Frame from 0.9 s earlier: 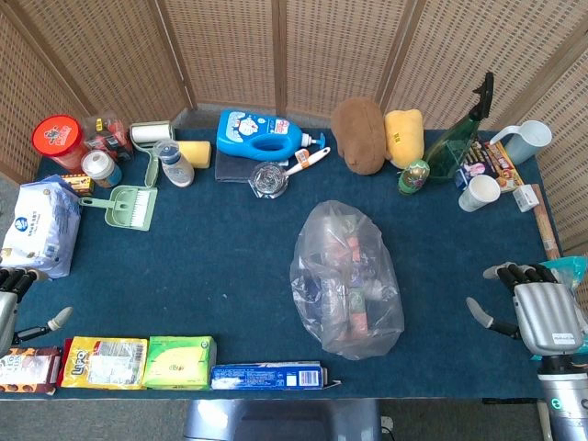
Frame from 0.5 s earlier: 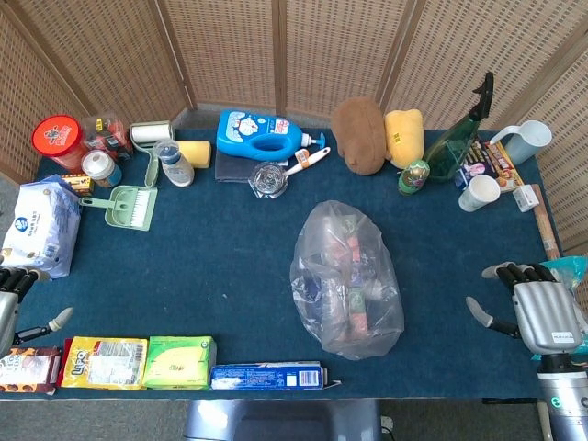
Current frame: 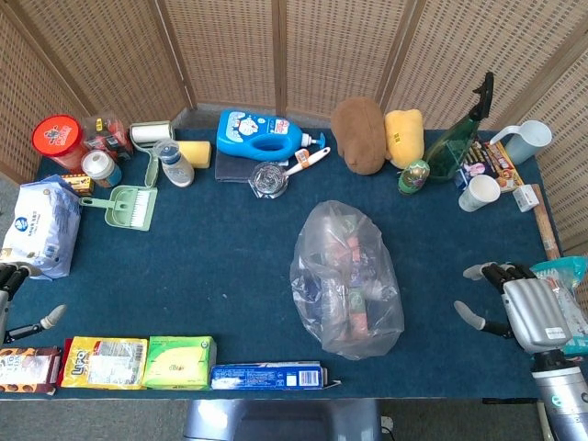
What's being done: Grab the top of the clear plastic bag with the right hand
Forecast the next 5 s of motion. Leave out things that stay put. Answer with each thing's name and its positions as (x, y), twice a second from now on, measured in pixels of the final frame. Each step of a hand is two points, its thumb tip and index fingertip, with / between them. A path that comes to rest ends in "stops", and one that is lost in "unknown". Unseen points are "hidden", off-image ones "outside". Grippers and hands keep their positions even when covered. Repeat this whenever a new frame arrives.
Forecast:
clear plastic bag with items: (346, 280) (346, 280) (346, 280) (345, 280) (343, 280) (340, 280) (334, 279) (331, 275) (335, 274) (336, 273) (336, 265)
left hand: (65, 306)/(40, 273) (72, 302)/(48, 266) (76, 299)/(53, 264) (75, 297)/(53, 264) (73, 295)/(52, 264) (72, 293)/(51, 263) (70, 293)/(50, 263) (70, 292)/(50, 262) (72, 290)/(51, 262) (72, 291)/(51, 262) (72, 296)/(50, 266)
right hand: (456, 303)/(464, 274) (410, 309)/(408, 280) (368, 318)/(361, 292) (335, 320)/(327, 295) (311, 312)/(302, 289) (291, 308)/(285, 291) (289, 280)/(271, 282) (315, 234)/(270, 259) (334, 226)/(279, 250) (327, 215)/(277, 240) (327, 186)/(310, 198)

